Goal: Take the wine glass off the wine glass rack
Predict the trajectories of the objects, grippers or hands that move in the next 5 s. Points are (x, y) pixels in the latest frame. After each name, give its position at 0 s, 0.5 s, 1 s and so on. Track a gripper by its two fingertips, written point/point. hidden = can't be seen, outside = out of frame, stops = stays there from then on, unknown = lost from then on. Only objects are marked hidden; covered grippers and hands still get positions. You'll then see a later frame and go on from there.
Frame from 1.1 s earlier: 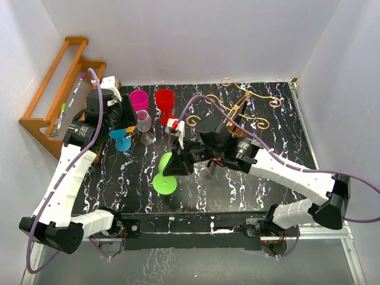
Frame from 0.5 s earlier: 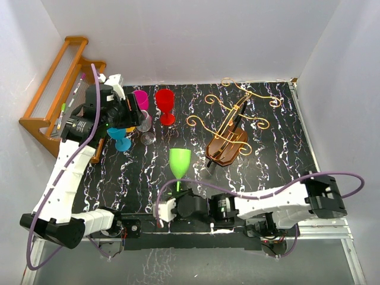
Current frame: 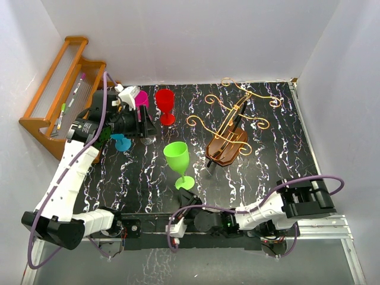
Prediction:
green wine glass: (178, 162) (176, 164) (172, 165) (168, 166) (166, 146) (166, 132) (167, 122) stops
robot's left gripper: (149, 133)/(159, 132) (155, 150)/(162, 150) (157, 157)/(164, 156) (160, 158)/(161, 158) (155, 141)/(156, 141) (156, 127)/(156, 127) (156, 115)/(156, 115) (155, 116)/(160, 116) (147, 98)/(157, 97) (122, 87)/(134, 85) (126, 88)/(138, 87)
robot's right gripper: (180, 189)/(179, 189) (180, 190)/(179, 189) (177, 191)/(177, 190) (176, 191)/(176, 191) (178, 191)/(177, 190) (184, 189)/(183, 187) (187, 187)/(187, 185) (188, 187)/(187, 185) (187, 186)/(186, 184) (177, 93)/(182, 89) (298, 81)/(305, 83)

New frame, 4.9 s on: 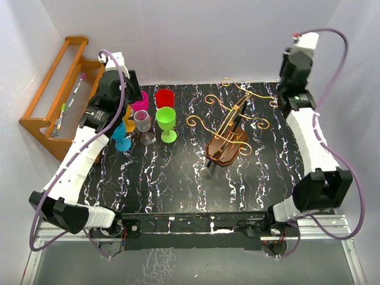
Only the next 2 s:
robot's left gripper: (125, 89)/(137, 87) (127, 106)/(138, 105) (125, 121)/(137, 120) (121, 127)/(132, 126) (119, 127)/(131, 126)
robot's right gripper: (290, 61)/(298, 63) (281, 125)/(288, 128) (259, 134)/(278, 139) (256, 142)/(275, 145) (259, 141)/(279, 145)

